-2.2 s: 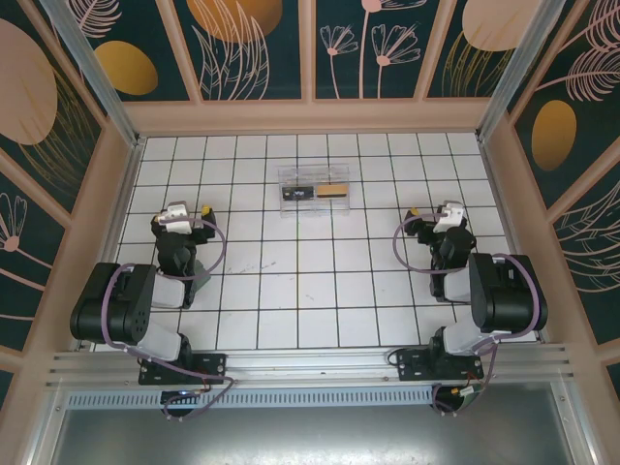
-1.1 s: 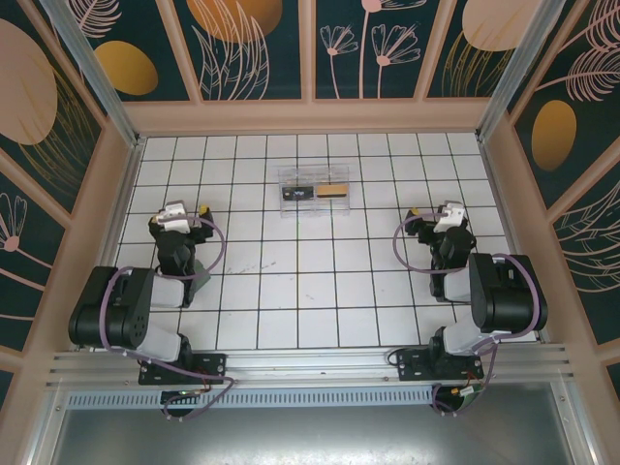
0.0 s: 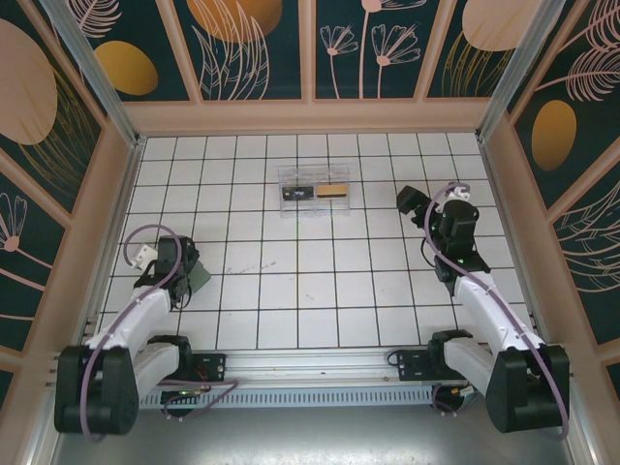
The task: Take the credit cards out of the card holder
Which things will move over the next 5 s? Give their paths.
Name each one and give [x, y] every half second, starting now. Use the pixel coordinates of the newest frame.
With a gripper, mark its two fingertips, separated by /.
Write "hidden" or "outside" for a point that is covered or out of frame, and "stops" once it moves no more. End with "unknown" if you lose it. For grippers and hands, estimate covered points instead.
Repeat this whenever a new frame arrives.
green card holder: [191, 275] [218, 268] [245, 261] [266, 255] [265, 255] [263, 256] [264, 256] [267, 258] [270, 258] stops
robot's left gripper: [163, 282]/[181, 252] [185, 272]/[204, 250] [247, 258]/[267, 242] [219, 255]/[241, 233] [197, 272]/[217, 249] [196, 274]/[217, 250] [199, 276]/[222, 253] [214, 270]/[235, 252] [235, 262]/[239, 258] [257, 261]/[257, 261] [266, 257]/[267, 257]
robot's right gripper: [407, 189]/[431, 205] [403, 190]/[428, 205] [376, 205]/[403, 216] [300, 225]/[329, 220] [267, 248]/[279, 240] [260, 254]/[270, 246] [264, 250]/[264, 249] [267, 250]/[268, 250] [274, 249]/[274, 249] stops

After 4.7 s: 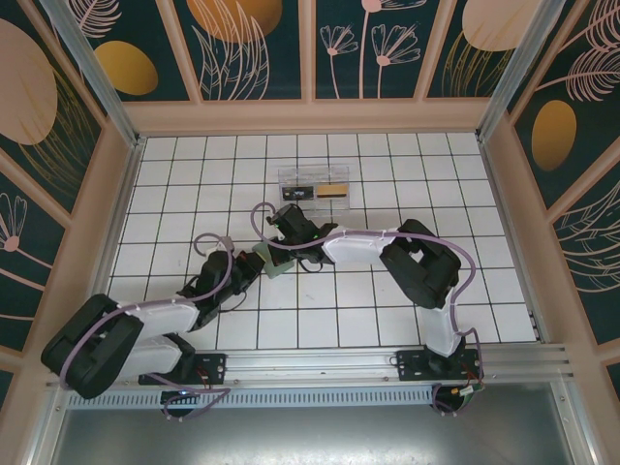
green card holder: [273, 258] [276, 256] [290, 251] [290, 252] [289, 254] stops
robot's left gripper: [262, 258]/[263, 257] [264, 261]/[264, 260] [260, 264]/[260, 264] [272, 242]/[273, 242] [280, 237]/[280, 237] [280, 248]/[280, 247] [280, 248]/[280, 247] [273, 244]/[273, 244] [256, 236]/[257, 236] [262, 239]/[262, 239] [277, 249]/[277, 249]
robot's right gripper: [274, 250]/[274, 249] [276, 250]/[277, 250] [289, 241]/[289, 241] [288, 245]/[288, 244] [289, 249]/[289, 248] [292, 249]/[293, 249] [294, 247]/[302, 245] [282, 251]/[293, 245] [285, 257]/[295, 250] [288, 251]/[288, 251] [287, 252]/[287, 252]

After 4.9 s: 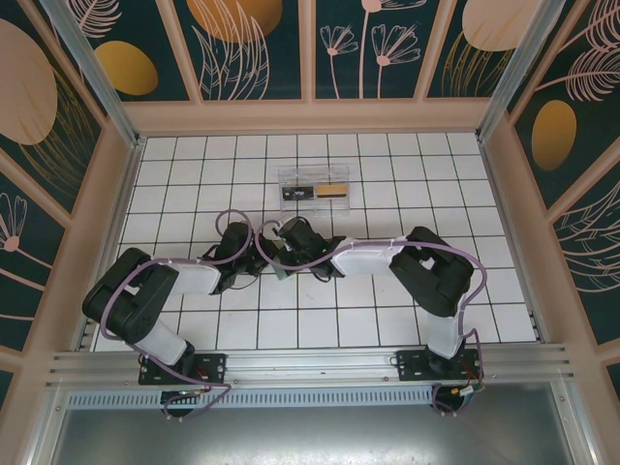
green card holder: [284, 259] [297, 255] [307, 254] [304, 258] stops
robot's left gripper: [277, 249]/[277, 249] [276, 249]/[277, 249] [275, 249]/[276, 249] [300, 236]/[300, 235] [298, 241]/[298, 241] [299, 242]/[299, 241] [300, 242]/[300, 241] [300, 242]/[300, 242] [299, 242]/[300, 241] [302, 243]/[302, 243] [294, 245]/[299, 242]
robot's right gripper: [286, 252]/[286, 252] [299, 249]/[300, 249] [310, 249]/[310, 248] [306, 251]/[307, 251] [310, 251]/[310, 250] [333, 247]/[333, 247] [303, 252]/[311, 246] [305, 254]/[314, 248] [310, 247]/[310, 247] [327, 243]/[327, 243] [329, 240]/[330, 240]

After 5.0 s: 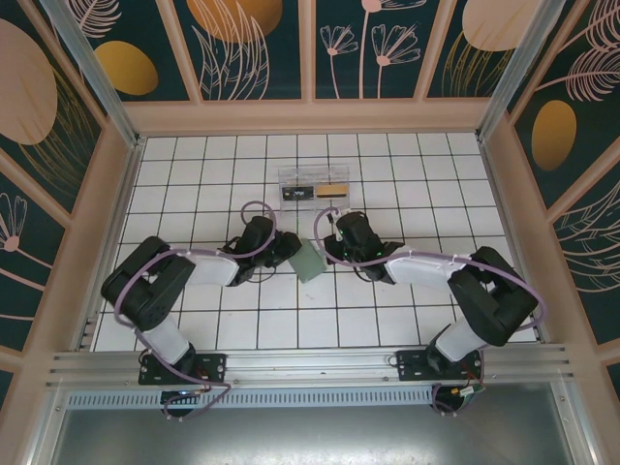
green card holder: [307, 261] [305, 263] [302, 265] [311, 265] [319, 266] stops
gold credit card with black stripe: hidden hidden [301, 267] [304, 267] [307, 266] [307, 266] [307, 266] [309, 265] [310, 265] [315, 264] [320, 264]
robot's left gripper: [293, 246]/[299, 242] [262, 232]/[275, 225] [258, 245]/[271, 238] [273, 250]/[283, 245] [296, 251]/[304, 249] [289, 251]/[296, 249] [295, 257]/[296, 256] [299, 261]/[299, 261] [299, 261]/[299, 261] [294, 263]/[295, 263] [292, 264]/[292, 264]
robot's right gripper: [329, 240]/[329, 240] [307, 243]/[308, 243] [307, 235]/[307, 235] [348, 243]/[348, 243] [360, 247]/[373, 249] [335, 221]/[346, 221] [323, 254]/[328, 255] [318, 260]/[323, 261] [321, 261]/[322, 262] [327, 261]/[327, 261] [330, 259]/[331, 259]

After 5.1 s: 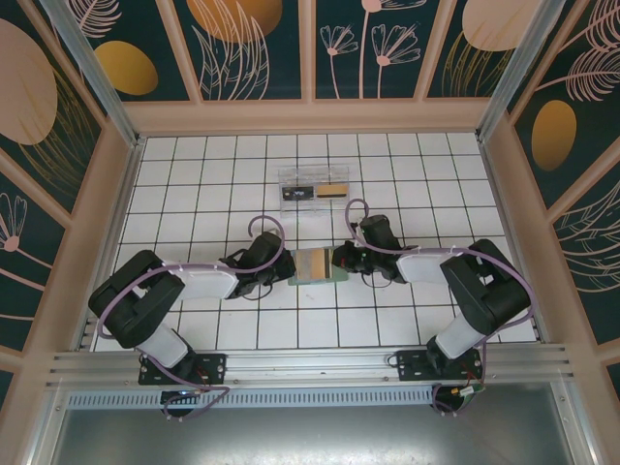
gold credit card with black stripe: [322, 264] [320, 264] [317, 264] [316, 264] [317, 262] [334, 252] [345, 230] [339, 198] [336, 197] stops
robot's left gripper: [291, 264]/[292, 264] [297, 256]/[297, 256] [305, 261]/[305, 261] [303, 262]/[304, 262] [303, 262]/[304, 262] [302, 262]/[303, 262] [294, 252]/[305, 249] [255, 234]/[280, 226] [238, 249]/[262, 243] [235, 254]/[259, 248] [233, 255]/[258, 248]
robot's right gripper: [332, 259]/[332, 259] [334, 261]/[334, 261] [331, 260]/[334, 262] [325, 261]/[330, 263] [324, 263]/[324, 264] [343, 260]/[344, 260] [355, 232]/[355, 233] [341, 199]/[342, 199] [337, 202]/[337, 202] [334, 197]/[334, 197] [334, 195]/[334, 194]

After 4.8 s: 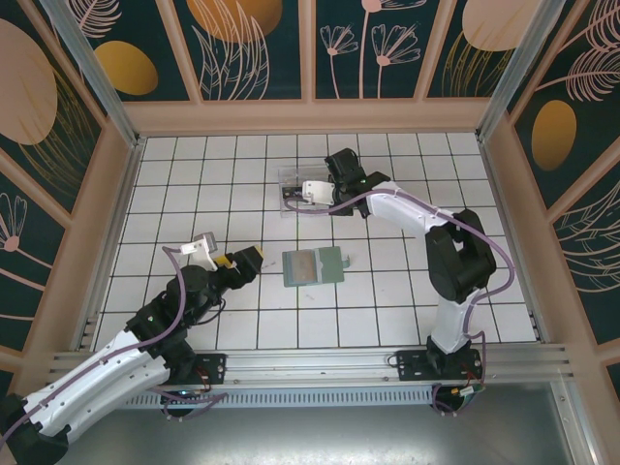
robot's right gripper: [332, 197]/[332, 196] [335, 193]/[335, 193] [331, 190]/[331, 190] [328, 187]/[328, 186] [336, 189]/[336, 189] [337, 190]/[337, 189] [336, 186]/[337, 182] [334, 190]/[337, 177] [334, 196]/[337, 181] [334, 189]/[338, 175] [333, 180]/[338, 166]

